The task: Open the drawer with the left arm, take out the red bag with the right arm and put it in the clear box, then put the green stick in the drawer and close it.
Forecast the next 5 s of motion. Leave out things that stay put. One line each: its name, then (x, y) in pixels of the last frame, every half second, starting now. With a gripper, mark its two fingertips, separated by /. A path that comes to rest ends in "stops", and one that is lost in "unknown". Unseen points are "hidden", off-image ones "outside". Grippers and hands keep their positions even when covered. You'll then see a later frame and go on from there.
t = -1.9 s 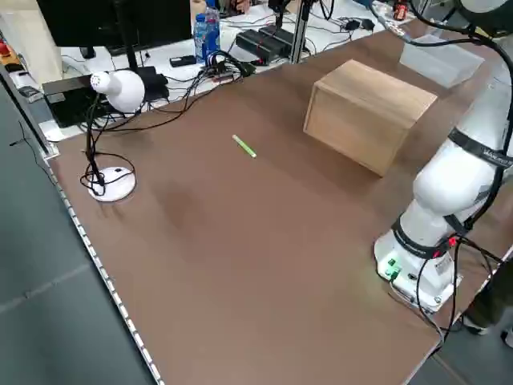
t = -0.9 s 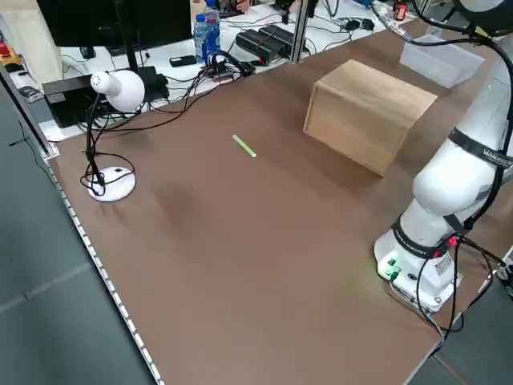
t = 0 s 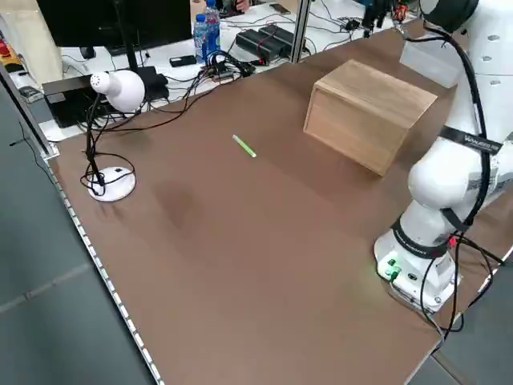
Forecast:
wooden drawer: hidden hidden hidden hidden hidden hidden (379, 95) (384, 90) (388, 87) (392, 84) (392, 84)
left gripper: (366, 37)/(380, 27) (392, 55)/(403, 45) (392, 66)/(401, 57) (393, 76)/(400, 69) (393, 79)/(399, 73) (394, 79)/(399, 74) (395, 79)/(398, 75) (400, 75)/(403, 71) (403, 71)/(406, 68) (406, 69)/(409, 66) (408, 67)/(413, 61)

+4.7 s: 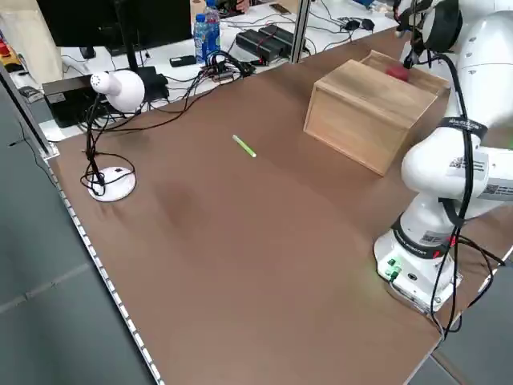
green stick: (244, 146) (244, 146) (244, 146) (244, 146) (244, 146) (244, 146) (244, 146) (244, 146) (244, 146) (245, 142) (247, 135)
left gripper: (406, 68)/(410, 65) (409, 67)/(416, 59) (398, 63)/(408, 53) (364, 55)/(377, 47) (324, 60)/(340, 54) (281, 75)/(300, 68) (263, 102)/(281, 94) (244, 129)/(263, 119) (237, 144)/(253, 134) (238, 143)/(250, 135) (242, 136)/(249, 131)
right gripper: outside outside outside outside outside (392, 59)/(416, 65) (391, 66)/(414, 73) (389, 73)/(413, 80) (391, 75)/(411, 83) (394, 68)/(409, 74) (398, 57)/(408, 60)

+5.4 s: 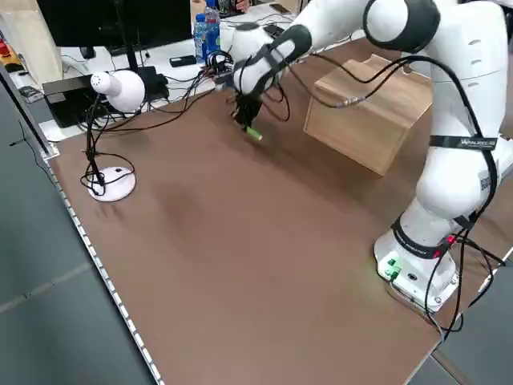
small red bag: hidden hidden hidden (436, 39) hidden hidden (437, 64) stops
green stick: (248, 130) (290, 100) (331, 70) (373, 40) (391, 62) (402, 75) hidden hidden hidden hidden hidden
left gripper: (244, 131)/(248, 128) (285, 101)/(289, 98) (325, 71)/(329, 68) (366, 41)/(370, 38) (386, 64)/(390, 60) (394, 74)/(400, 69) (385, 63)/(395, 56) (358, 44)/(373, 36) (320, 18)/(339, 10) (302, 20)/(326, 13) (291, 21)/(317, 15)
right gripper: (401, 47)/(406, 49) (411, 42)/(417, 44) (422, 37)/(427, 38) (432, 31)/(438, 33) outside outside outside outside outside outside (405, 71)/(409, 73)

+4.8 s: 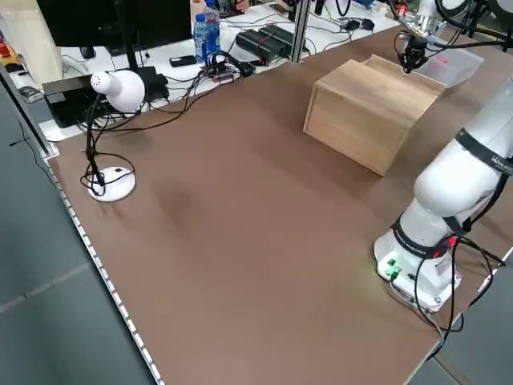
wooden drawer: (391, 86) (391, 86) (388, 88) (382, 91) hidden hidden hidden hidden hidden hidden hidden
right gripper: (405, 71)/(409, 73) (404, 71)/(408, 73) (401, 73)/(405, 75) (396, 76)/(400, 78) (395, 79)/(400, 80) (394, 81)/(399, 83) outside outside outside outside outside

